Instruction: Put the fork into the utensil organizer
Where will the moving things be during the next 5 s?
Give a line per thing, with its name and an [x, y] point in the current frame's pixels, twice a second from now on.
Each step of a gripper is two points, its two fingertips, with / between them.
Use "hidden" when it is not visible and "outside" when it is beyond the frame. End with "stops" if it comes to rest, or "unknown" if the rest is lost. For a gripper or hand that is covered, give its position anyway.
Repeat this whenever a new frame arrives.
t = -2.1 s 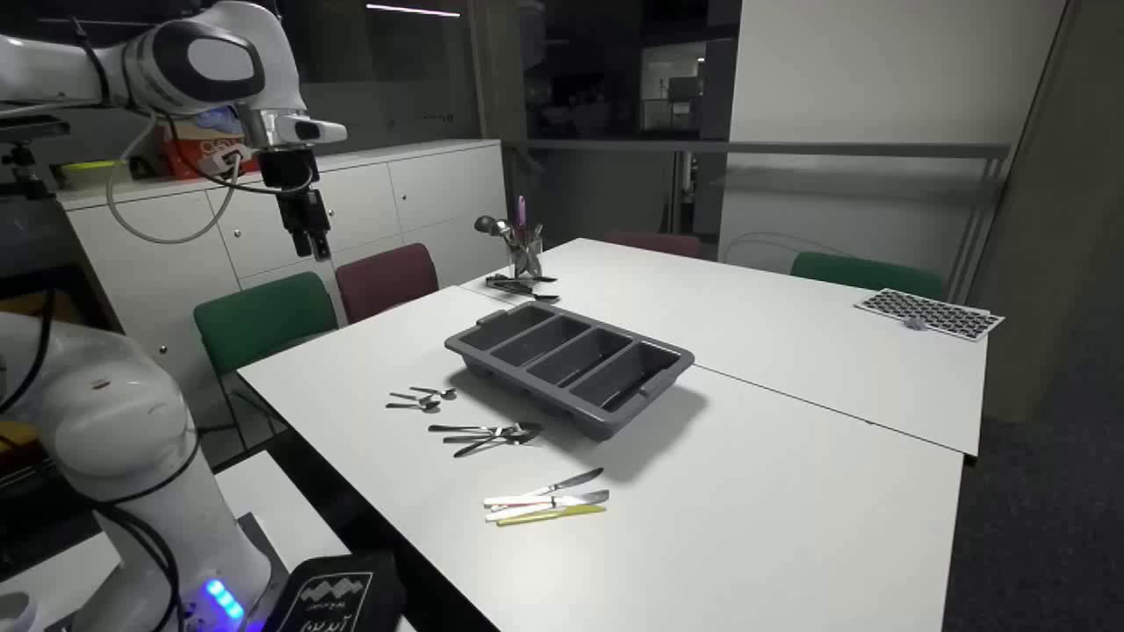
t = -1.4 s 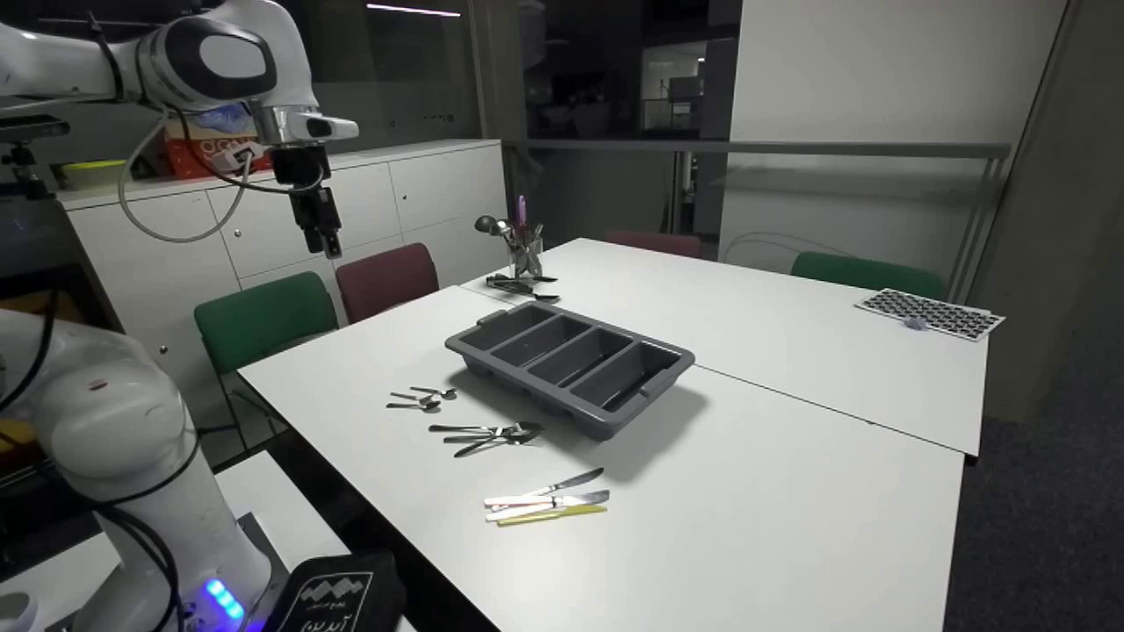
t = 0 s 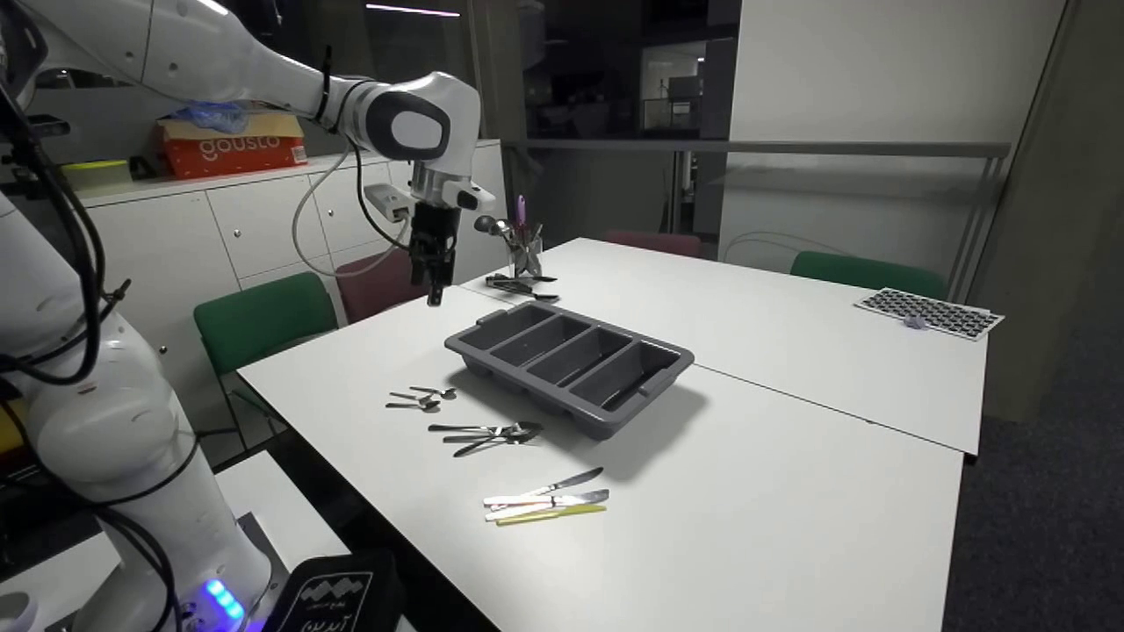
gripper: [435, 306]/[419, 287] [451, 349]/[435, 329] [450, 382]/[434, 362] [445, 409]/[430, 388] [438, 410]/[429, 391] [447, 415]/[441, 394] [450, 417]/[444, 395] [470, 423]/[470, 397] [483, 444]/[484, 417] [492, 451]/[492, 425] [501, 442]/[500, 417]

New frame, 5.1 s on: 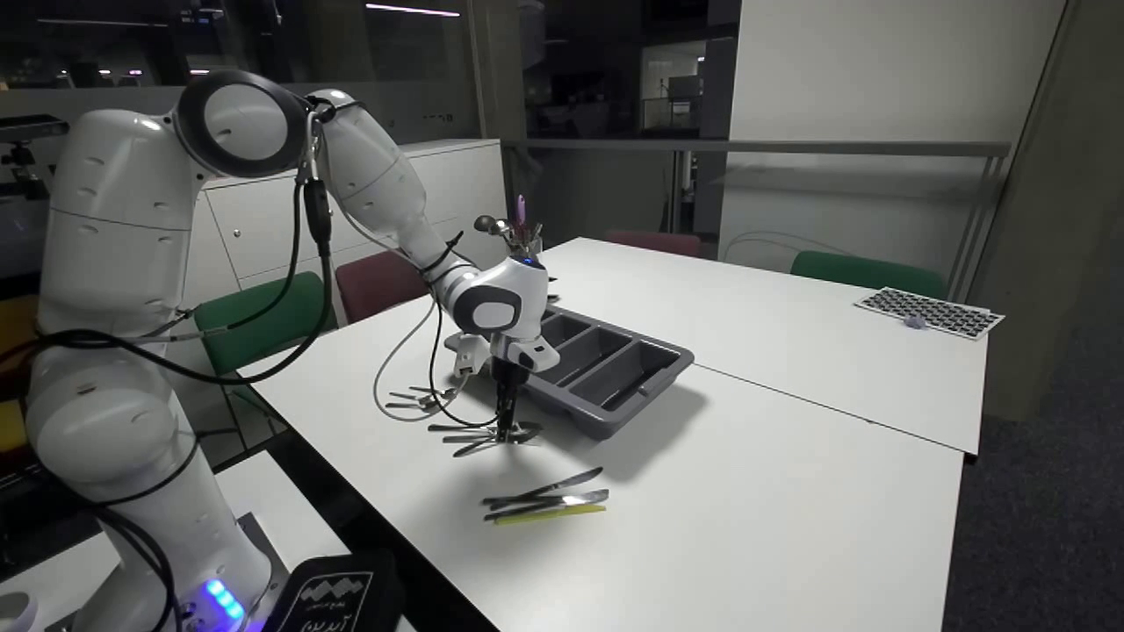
silver fork: [492, 441] [492, 441] [492, 441] [494, 444] [495, 444] [489, 440] [476, 430] [467, 418] [462, 402] [470, 399] [473, 400]
silver fork: [478, 428] [478, 428] [478, 428] [494, 423] [507, 420] stops
gripper: [502, 442]/[501, 416] [505, 447]/[504, 422] [506, 451]/[505, 432] [507, 446]/[507, 441] [508, 444]/[508, 443] [504, 443]/[504, 442] [489, 436]/[489, 436] [487, 415]/[487, 414] [486, 394]/[486, 394] [491, 385]/[490, 385] [491, 386]/[490, 386]

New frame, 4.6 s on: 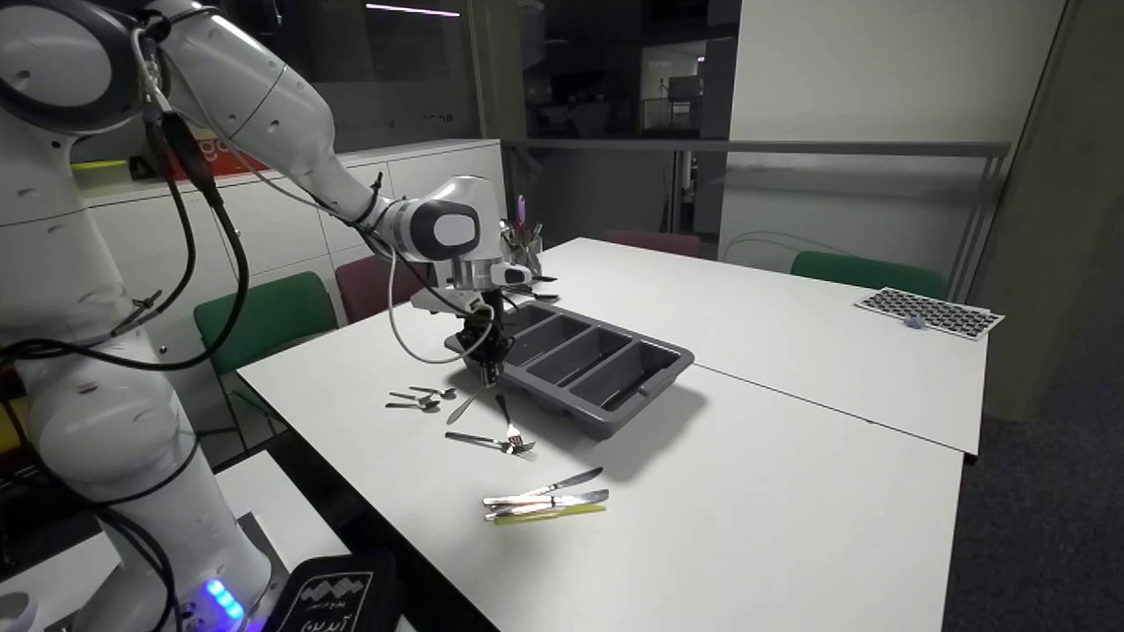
silver fork: [472, 399] [474, 400] [473, 399] [468, 374] [495, 318] [521, 306] [547, 301] [565, 305] [571, 321] [566, 336] [569, 345]
gripper: [491, 385]/[491, 385] [491, 386]/[490, 386] [491, 387]/[491, 387] [489, 370]/[489, 370] [513, 310]/[512, 310] [542, 285]/[542, 285] [560, 280]/[559, 280] [585, 299]/[585, 299] [583, 311]/[582, 311] [579, 327]/[578, 327] [579, 338]/[579, 338]

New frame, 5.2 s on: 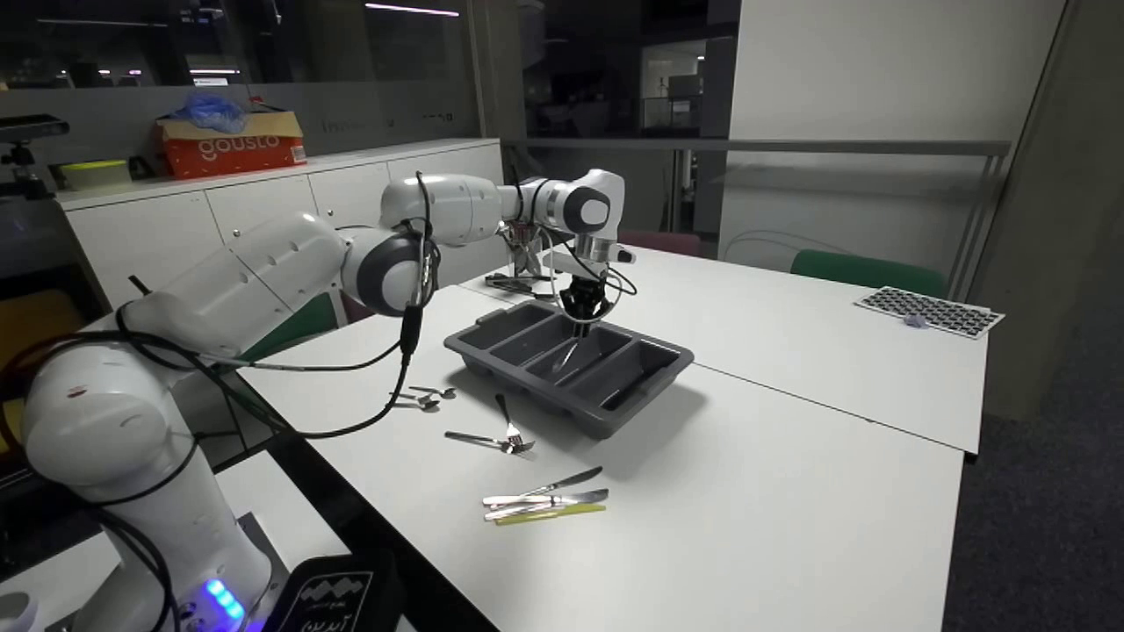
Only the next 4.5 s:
gripper: [583, 340]/[577, 338] [594, 340]/[570, 332] [587, 315]/[556, 307] [585, 309]/[555, 303] [588, 310]/[560, 306] [588, 317]/[561, 312] [590, 350]/[567, 342] [574, 335]/[558, 329] [545, 313]/[531, 311] [521, 300]/[504, 290]

